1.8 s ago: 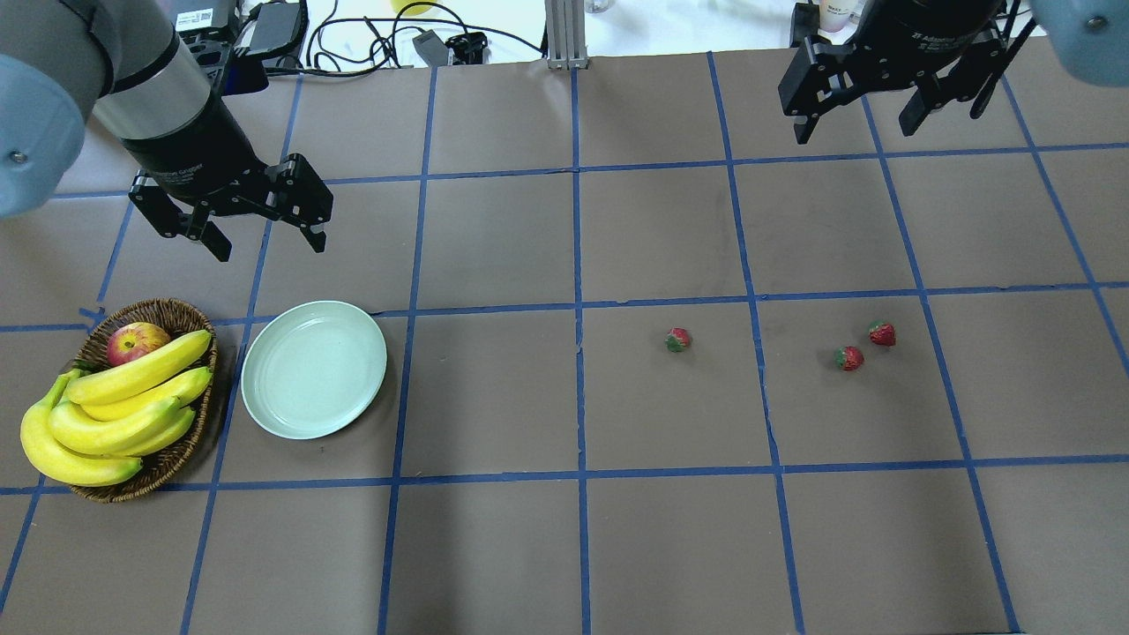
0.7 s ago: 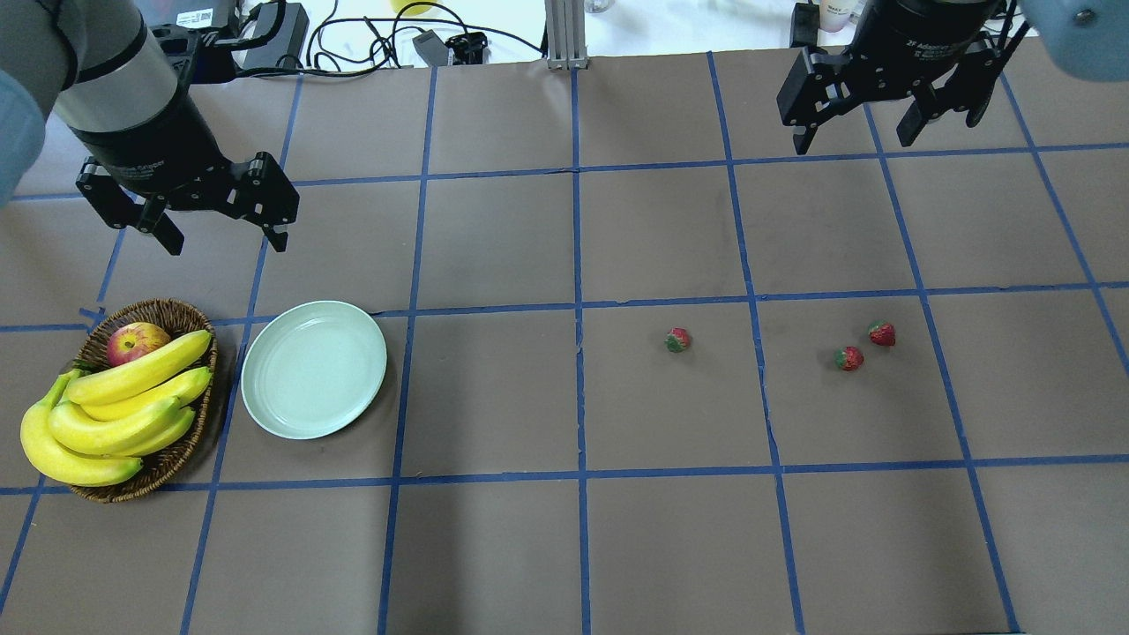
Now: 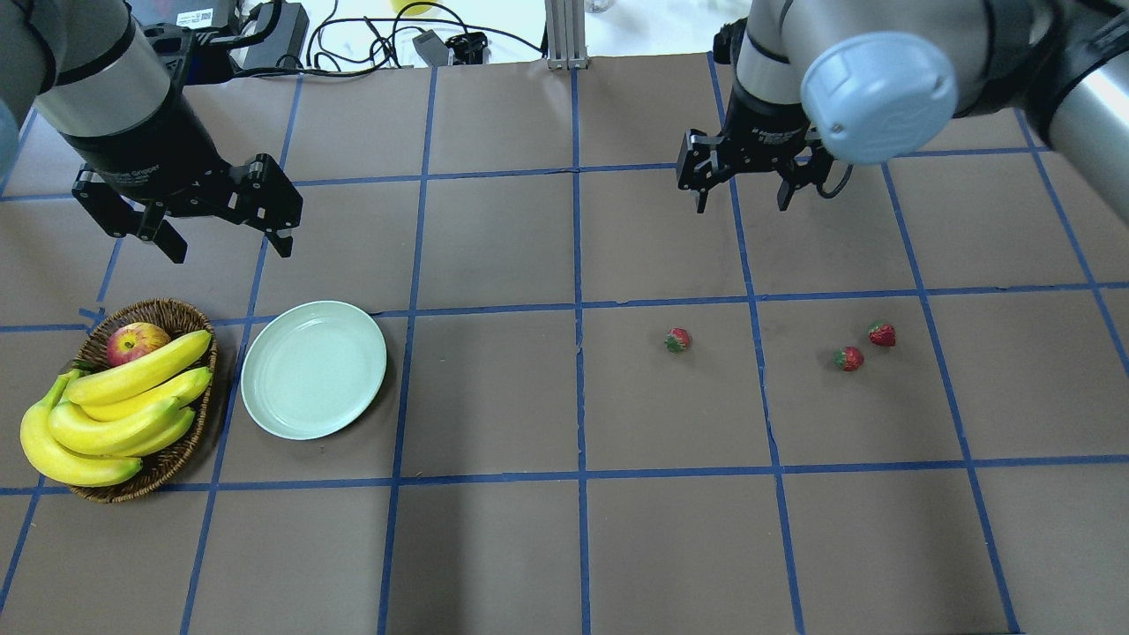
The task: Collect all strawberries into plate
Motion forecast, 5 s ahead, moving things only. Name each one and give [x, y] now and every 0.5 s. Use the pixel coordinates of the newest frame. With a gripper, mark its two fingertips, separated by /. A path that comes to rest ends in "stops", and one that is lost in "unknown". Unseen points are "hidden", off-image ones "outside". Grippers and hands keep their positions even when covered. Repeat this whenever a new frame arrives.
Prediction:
red strawberry: [679, 339] [679, 339] [679, 339] [679, 339] [651, 320] [559, 322] [505, 341] [494, 344] stops
robot's right gripper: [708, 199]/[787, 197] [670, 291]/[733, 292] [653, 330]/[709, 332] [668, 339]/[689, 340] [648, 320]/[669, 322] [556, 319]/[576, 323] [495, 335]/[516, 338] [481, 340]/[528, 344] [539, 289]/[604, 288] [656, 257]/[724, 248] [758, 285]/[826, 276]

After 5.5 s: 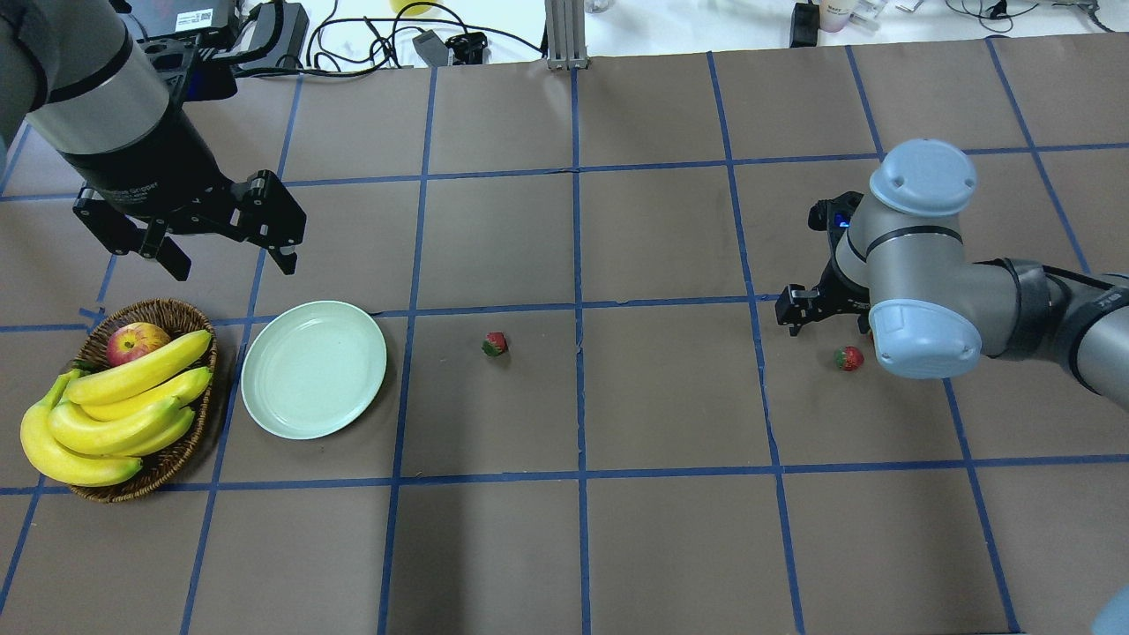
red strawberry: [849, 358] [849, 358] [849, 358] [849, 358] [849, 358] [844, 354] [828, 341] [765, 325] [619, 328] [527, 346] [502, 366]
robot's right gripper: [792, 324]/[857, 322] [809, 338]/[868, 338] [812, 351]/[865, 351] [817, 356]/[864, 356] [828, 360]/[874, 360] [836, 363]/[866, 363] [835, 357]/[864, 358] [768, 327]/[797, 328] [608, 323]/[635, 327] [508, 353]/[534, 356] [499, 357]/[532, 360]

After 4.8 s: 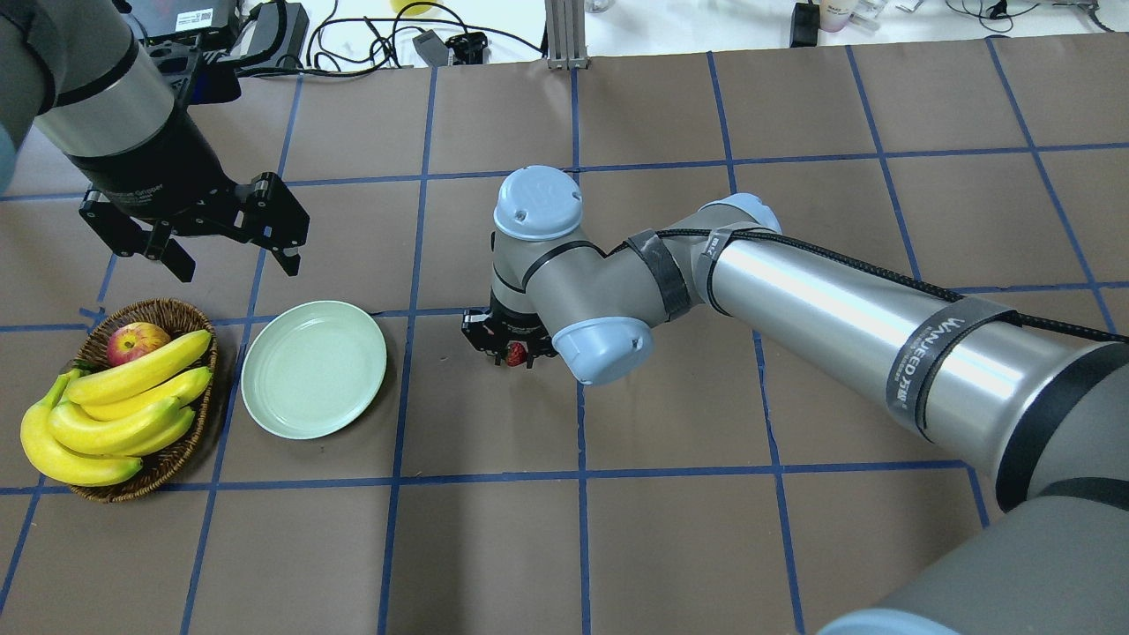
red strawberry: [513, 353] [484, 383] [477, 379] [479, 389] stops
robot's left gripper: [196, 275]/[293, 268] [196, 275]/[292, 268] [197, 277]/[293, 270] [198, 278]/[294, 271] [197, 272]/[293, 265] [260, 284]/[345, 276] [362, 299]/[440, 298] [419, 365]/[488, 361] [438, 380]/[503, 372] [449, 377]/[508, 368] [449, 383]/[506, 375]
robot's right gripper: [501, 358]/[530, 361] [488, 331]/[555, 336] [554, 247]/[632, 250] [675, 190]/[768, 187] [751, 200]/[841, 190] [746, 175]/[843, 164] [748, 165]/[844, 154] [748, 165]/[845, 154] [746, 167]/[843, 156] [743, 167]/[839, 156] [750, 154]/[847, 139]

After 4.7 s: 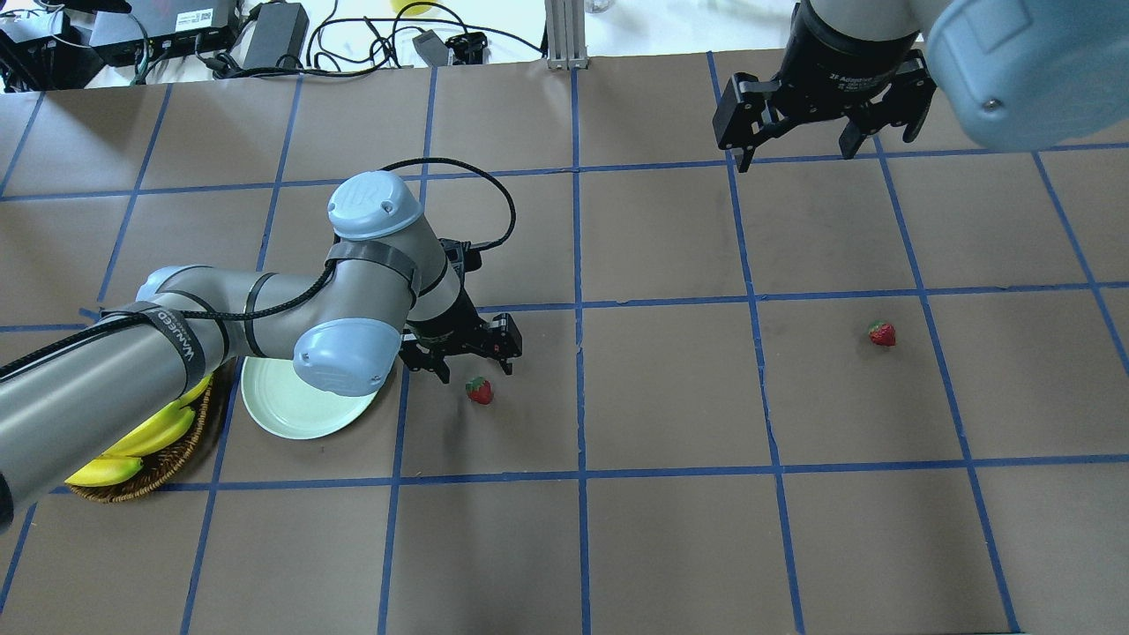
red strawberry: [480, 390] [480, 390] [476, 388] [414, 358] [352, 328] [297, 320] [271, 350] [296, 334] [320, 330] [324, 328] [328, 323]
robot's left gripper: [449, 378]/[507, 370] [449, 385]/[505, 377] [465, 392]/[495, 388] [459, 361]/[481, 358] [358, 294]/[383, 292] [284, 322]/[308, 320] [260, 359]/[283, 356] [249, 358]/[294, 353] [271, 320]/[334, 309] [394, 291]/[457, 279] [461, 302]/[521, 296]
robot's right gripper: [744, 161]/[840, 148] [756, 152]/[852, 137] [754, 155]/[850, 141] [754, 159]/[850, 146] [755, 159]/[850, 147] [755, 159]/[851, 147] [754, 159]/[850, 147] [754, 159]/[850, 147] [792, 151]/[887, 142] [854, 197]/[940, 192] [858, 279]/[929, 276]

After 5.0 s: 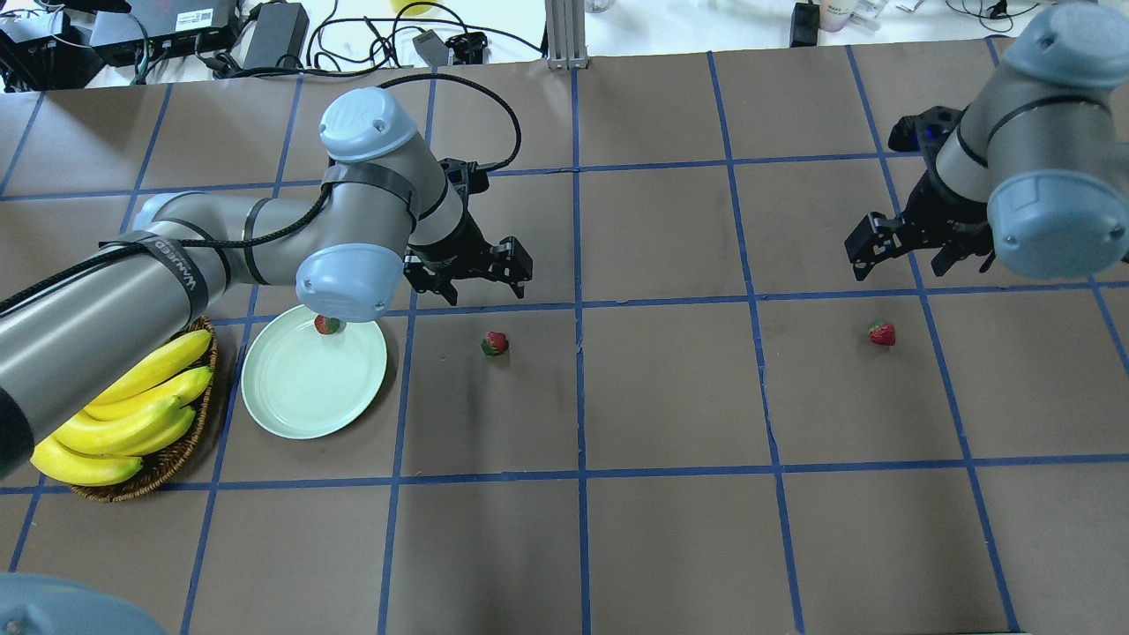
red strawberry: [494, 344] [494, 344] [494, 344] [494, 344] [415, 330] [332, 315] [279, 318] [278, 334] [277, 350] [267, 372] [266, 374]
red strawberry: [880, 333] [880, 333] [880, 333] [880, 333] [789, 326] [694, 318] [594, 317] [537, 330] [524, 339] stops
robot's left gripper: [459, 301]/[520, 294] [466, 327]/[524, 327] [464, 340]/[519, 342] [483, 346]/[504, 346] [460, 316]/[481, 314] [344, 292]/[367, 291] [264, 327]/[287, 325] [266, 345]/[288, 342] [255, 343]/[298, 338] [258, 322]/[323, 315] [369, 290]/[433, 278]
robot's right gripper: [859, 275]/[931, 272] [849, 323]/[909, 320] [853, 338]/[906, 334] [862, 342]/[896, 339] [862, 326]/[883, 325] [742, 308]/[763, 307] [574, 322]/[595, 325] [508, 333]/[528, 337] [492, 329]/[546, 337] [539, 251]/[612, 259] [686, 173]/[772, 176]

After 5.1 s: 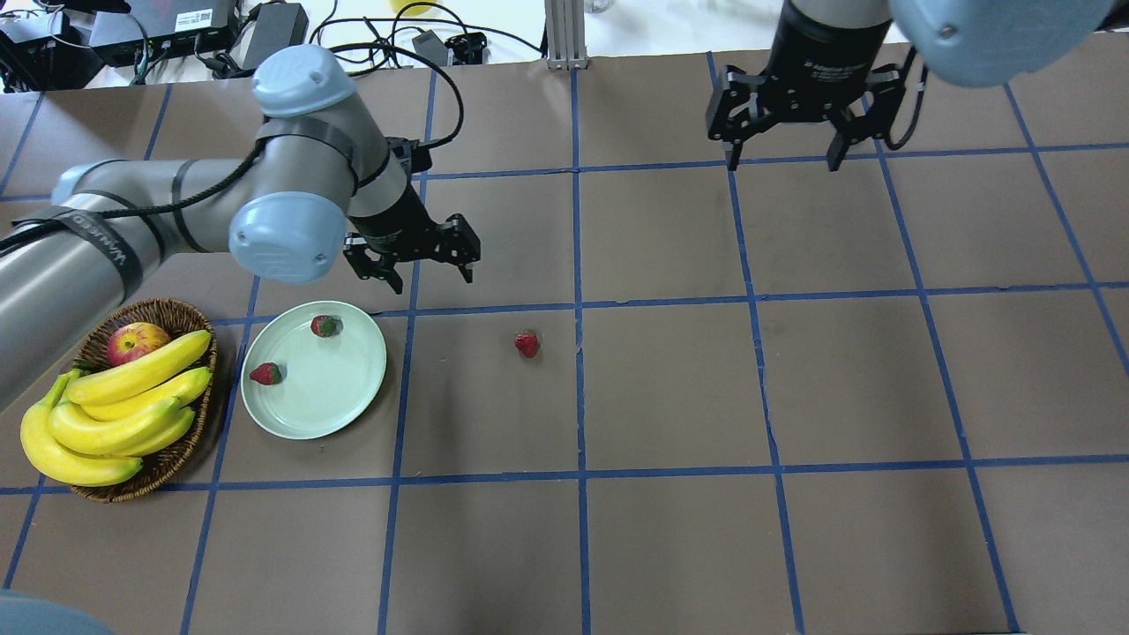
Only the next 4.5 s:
red strawberry: [527, 344] [527, 344] [527, 344] [527, 343] [526, 342] [525, 339] [480, 297] [367, 281] [333, 323] [323, 350]
robot's left gripper: [397, 288]/[461, 277] [480, 293]/[543, 282] [494, 317]/[554, 306] [495, 330]/[554, 321] [503, 337]/[546, 330] [516, 333]/[536, 330] [464, 276]/[485, 272] [356, 276]/[378, 272] [313, 320]/[335, 316] [309, 342]/[344, 337]
robot's right gripper: [724, 166]/[814, 166] [780, 165]/[877, 159] [777, 156]/[872, 149] [777, 154]/[872, 147] [777, 152]/[873, 145] [780, 151]/[876, 143] [780, 152]/[877, 143] [777, 153]/[874, 144] [769, 153]/[865, 144] [757, 149]/[852, 143]

